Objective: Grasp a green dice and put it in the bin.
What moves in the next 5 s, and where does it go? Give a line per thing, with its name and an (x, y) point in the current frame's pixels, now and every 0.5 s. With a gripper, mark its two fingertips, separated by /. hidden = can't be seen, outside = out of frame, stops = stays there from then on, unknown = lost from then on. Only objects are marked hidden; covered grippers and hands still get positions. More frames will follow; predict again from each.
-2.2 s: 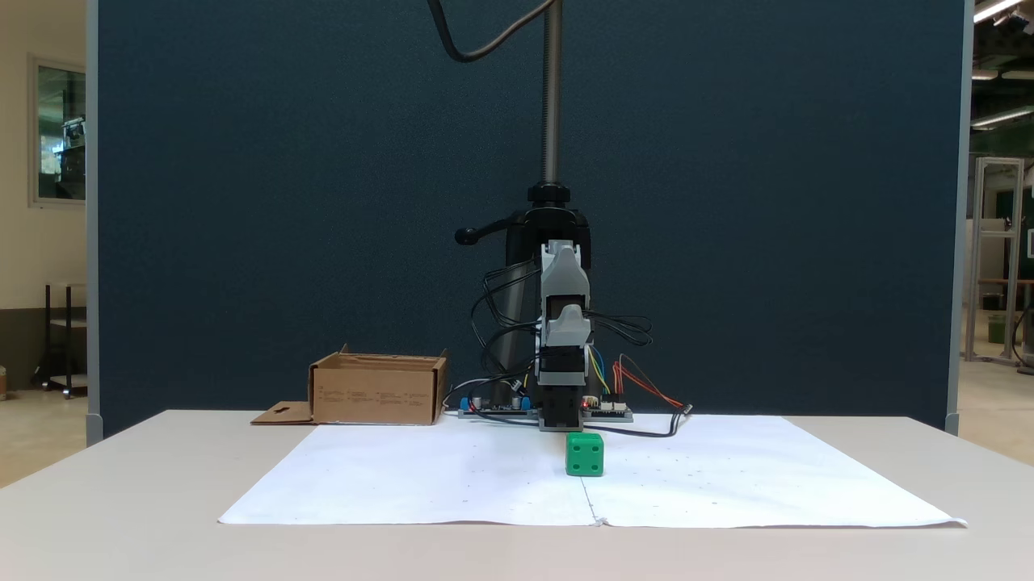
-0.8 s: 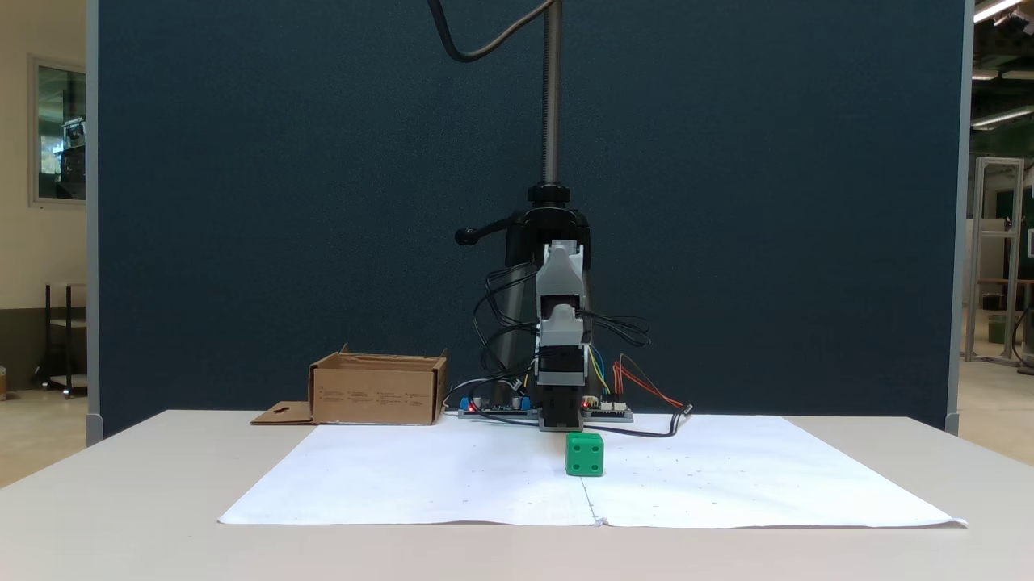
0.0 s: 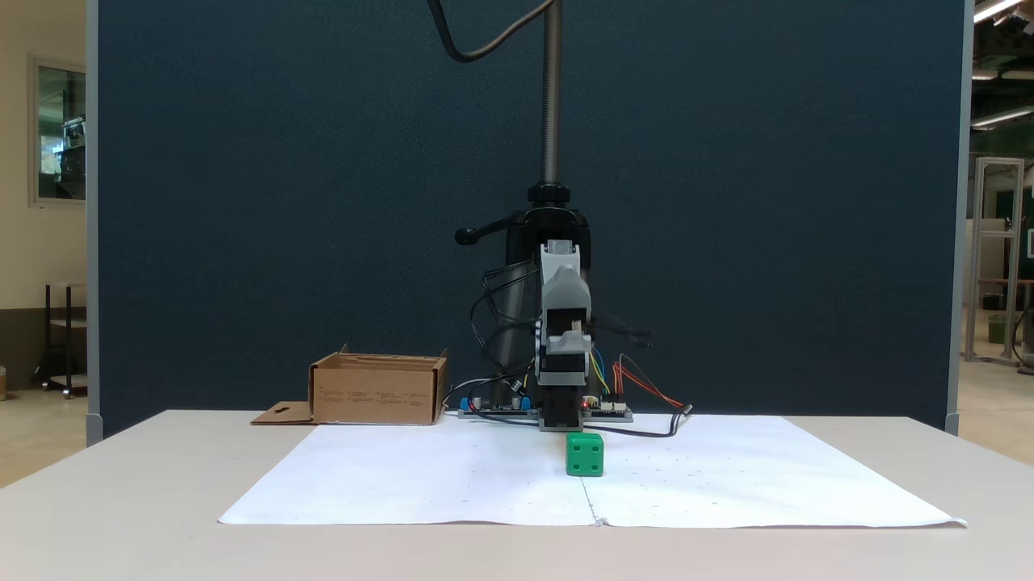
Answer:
gripper: (571, 259)/(575, 309) (584, 194)/(587, 250) (594, 234)/(592, 283) (579, 353)/(579, 358) (581, 361)/(582, 363) (583, 359)/(583, 365) (584, 361)/(585, 366) (583, 390)/(586, 388) (584, 429)/(586, 421) (586, 449)/(588, 440) (583, 449)/(586, 442)

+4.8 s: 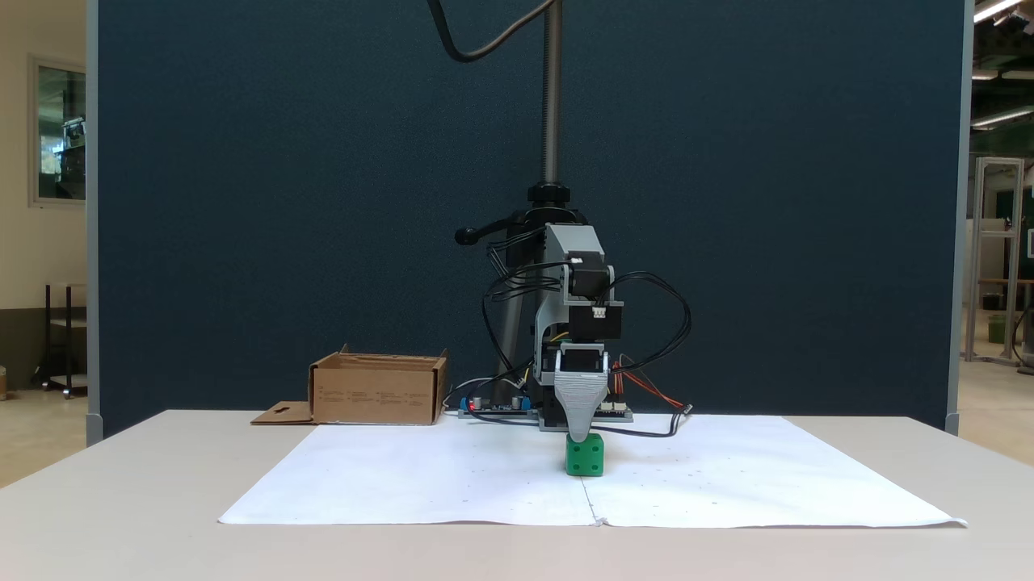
green dice: (585, 454) (585, 454) (585, 454) (585, 454) (585, 454) (585, 454) (584, 454) (583, 445) (582, 404) (559, 348) (496, 310)
gripper: (583, 449)/(586, 440) (586, 467)/(588, 455) (587, 480)/(589, 466) (586, 480)/(588, 467) (586, 485)/(588, 472) (587, 489)/(589, 476) (583, 489)/(585, 476) (583, 487)/(585, 481) (582, 469)/(584, 466) (572, 376)/(573, 376) (470, 333)/(485, 339)

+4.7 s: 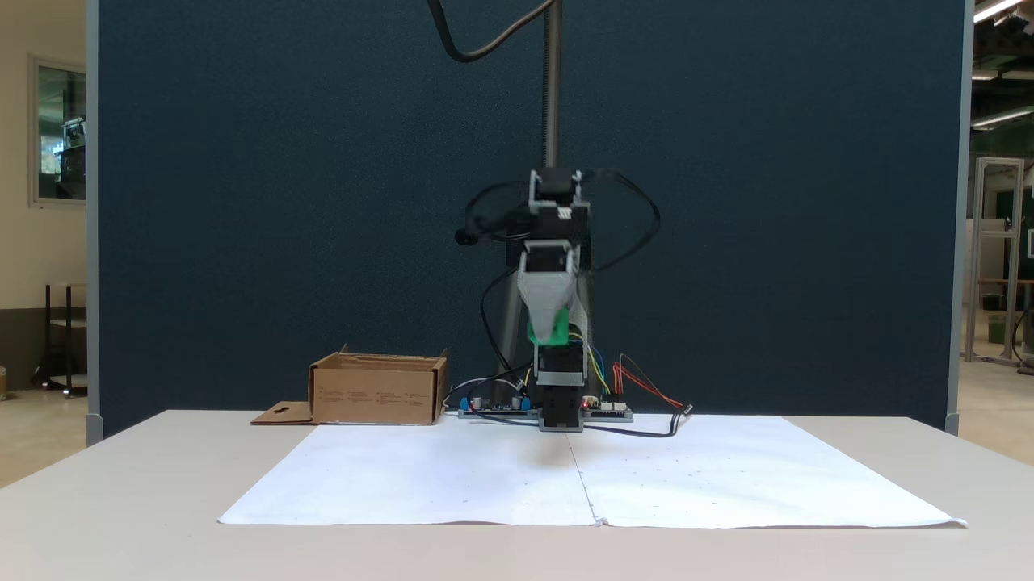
green dice: (548, 324) (461, 301) (375, 278) (363, 302) (372, 318) hidden hidden hidden hidden hidden hidden
gripper: (555, 350)/(558, 353) (403, 311)/(425, 319) (337, 285)/(359, 296) (336, 327)/(357, 333) (346, 335)/(366, 339) (321, 334)/(362, 341) (319, 239)/(362, 268) (468, 258)/(492, 294) (557, 324)/(562, 361) (563, 406)/(565, 437) (566, 391)/(565, 433)

